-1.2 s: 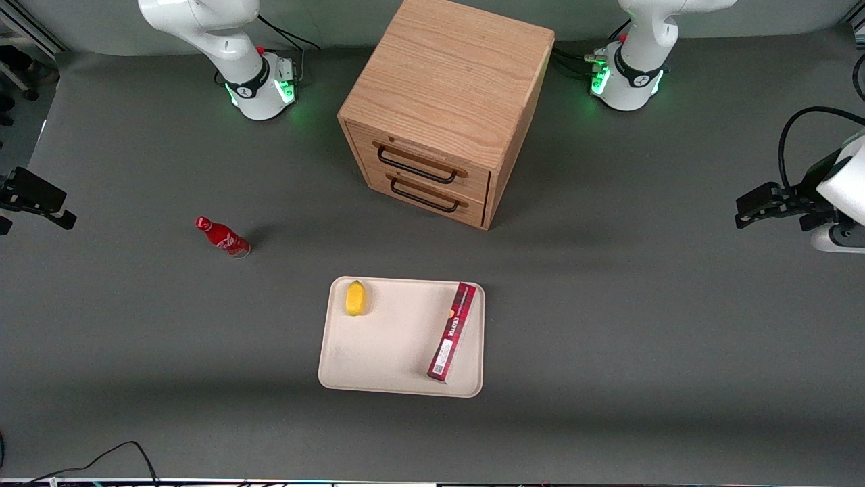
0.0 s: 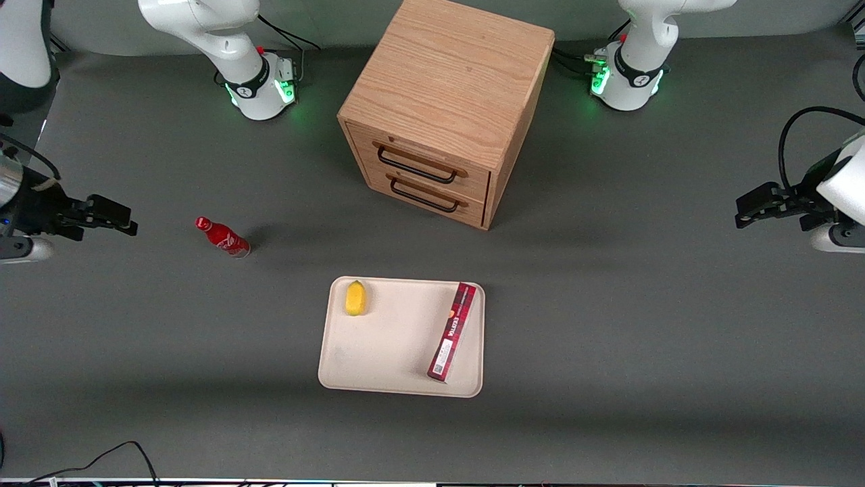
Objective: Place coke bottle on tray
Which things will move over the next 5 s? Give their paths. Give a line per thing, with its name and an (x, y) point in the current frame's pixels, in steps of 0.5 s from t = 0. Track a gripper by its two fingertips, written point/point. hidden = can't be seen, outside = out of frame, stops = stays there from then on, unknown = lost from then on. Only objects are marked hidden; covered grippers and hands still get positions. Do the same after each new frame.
red coke bottle: (224, 238) (224, 238) (224, 238) (224, 238) (225, 239) (258, 276) (301, 322) (333, 337) (340, 338) stops
gripper: (86, 236)/(136, 232) (139, 242)/(181, 239) (174, 230)/(205, 227) (190, 227)/(216, 225) (197, 226)/(209, 225) (207, 255)/(221, 253) (276, 314)/(290, 314) (307, 331)/(321, 330) (316, 333)/(333, 334) (255, 329)/(301, 331) (106, 267)/(162, 267)

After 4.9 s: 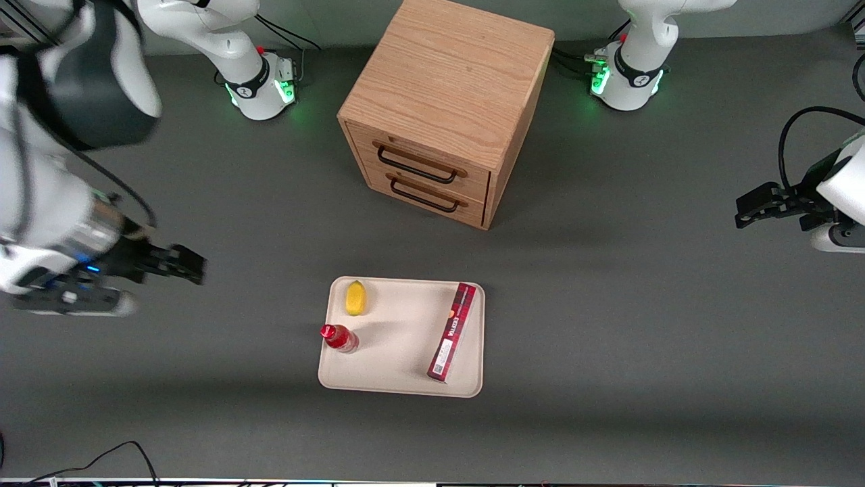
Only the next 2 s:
gripper: (147, 278)/(201, 280) (20, 210)/(79, 209) (37, 201)/(92, 199) (16, 203)/(73, 201) (19, 205)/(75, 203)

